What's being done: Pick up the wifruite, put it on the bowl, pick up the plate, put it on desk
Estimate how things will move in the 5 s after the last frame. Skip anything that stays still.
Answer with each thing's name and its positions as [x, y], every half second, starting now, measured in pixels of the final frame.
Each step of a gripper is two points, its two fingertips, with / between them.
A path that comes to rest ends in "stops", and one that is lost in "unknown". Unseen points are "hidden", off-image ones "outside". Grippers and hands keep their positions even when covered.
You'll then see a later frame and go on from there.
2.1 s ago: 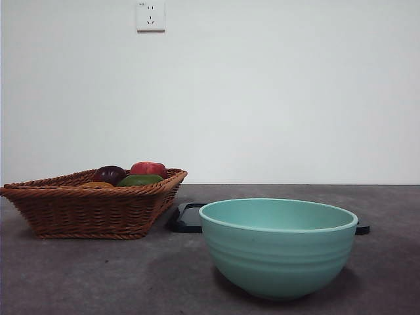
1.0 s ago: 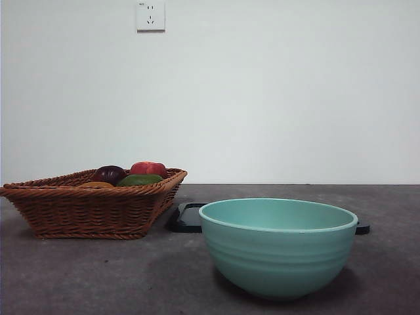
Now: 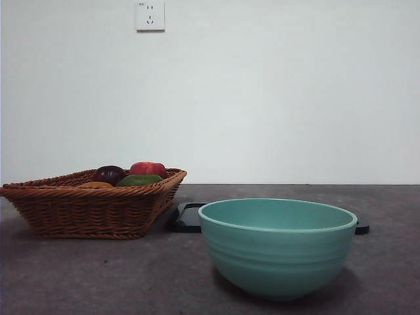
orange fruit: [95, 199] [95, 199] [95, 199] [95, 199] [95, 199] [95, 199] [95, 199] [95, 199] [95, 199] [94, 198] [90, 178]
left gripper: outside outside outside outside outside outside outside [23, 115]/[94, 92] [58, 176]/[121, 166] [68, 209]/[119, 199] [75, 192]/[113, 187]

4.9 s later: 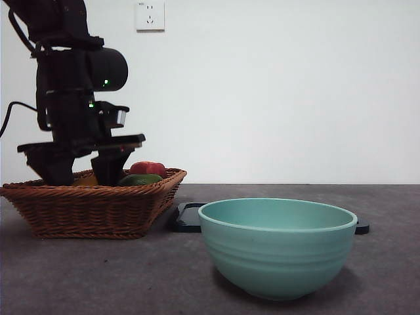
orange fruit: [90, 194] [90, 115] [169, 36] [260, 138] [284, 227] [282, 242] [281, 247] stops
left gripper: [74, 209]/[111, 202] [77, 126]/[120, 127] [157, 71]/[210, 48] [233, 159]/[308, 157] [254, 246]/[323, 252] [251, 250]/[324, 257] [251, 205]/[351, 209] [199, 21]/[290, 5] outside outside outside

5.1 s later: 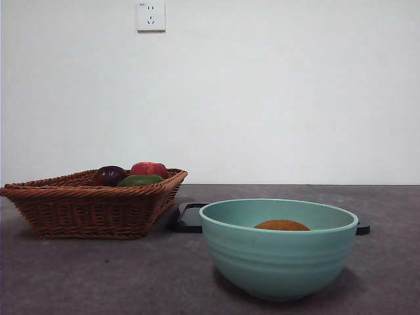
orange fruit: [281, 247] [281, 247] [281, 247] [281, 247] [281, 245] [270, 221] [253, 192] [251, 197] hidden hidden hidden
teal bowl: [278, 247] [278, 247] [278, 247] [278, 247] [283, 246] [277, 221] [257, 191] [254, 197] stops
right gripper: outside outside outside [331, 169]/[405, 179] [329, 239]/[375, 228] [319, 215]/[327, 207] [295, 181]/[301, 177] [283, 189]/[293, 190] [319, 130]/[337, 139] [400, 5]/[419, 23] outside

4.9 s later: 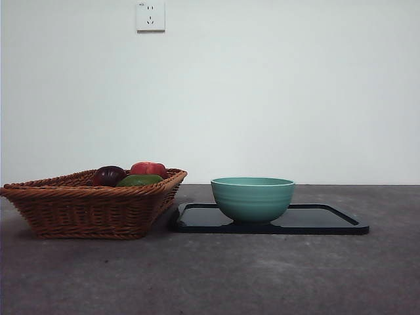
orange fruit: hidden hidden hidden hidden hidden hidden hidden hidden [250, 196] hidden [245, 104]
left gripper: outside outside outside outside [189, 69]/[260, 45] [215, 137]/[277, 127] [223, 169]/[284, 164] [228, 182]/[284, 179] [229, 200]/[277, 198] [231, 183]/[267, 183] [229, 109]/[267, 108]

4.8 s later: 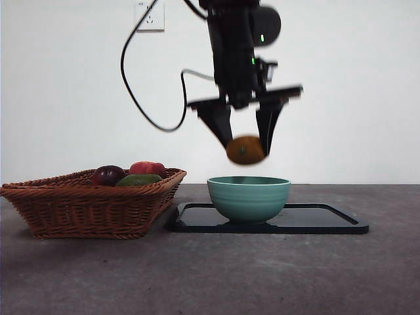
orange fruit: [246, 150] [245, 49] hidden [79, 55] [93, 175] [102, 194] [106, 198] stops
left gripper: [231, 154]/[266, 156] [227, 54]/[267, 51] outside [55, 55]/[109, 65] [79, 179]/[117, 182] [80, 199]/[123, 197] [79, 142]/[136, 133] outside outside outside outside

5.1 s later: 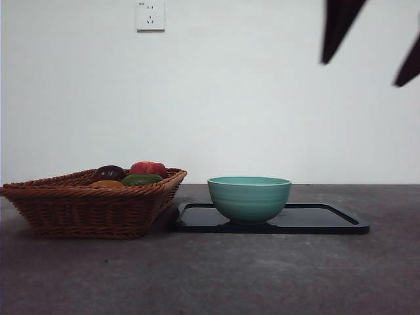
teal bowl: [249, 199] [249, 199] [249, 199] [252, 192] [284, 106] [278, 206] [283, 243] [280, 245] stops
right gripper: [324, 64]/[397, 86] [259, 141]/[319, 150] [270, 193]/[319, 202] [283, 192]/[289, 194] [320, 107]/[329, 107] [315, 210]/[326, 202] [321, 244]/[336, 236] [283, 176]/[354, 200] outside outside outside

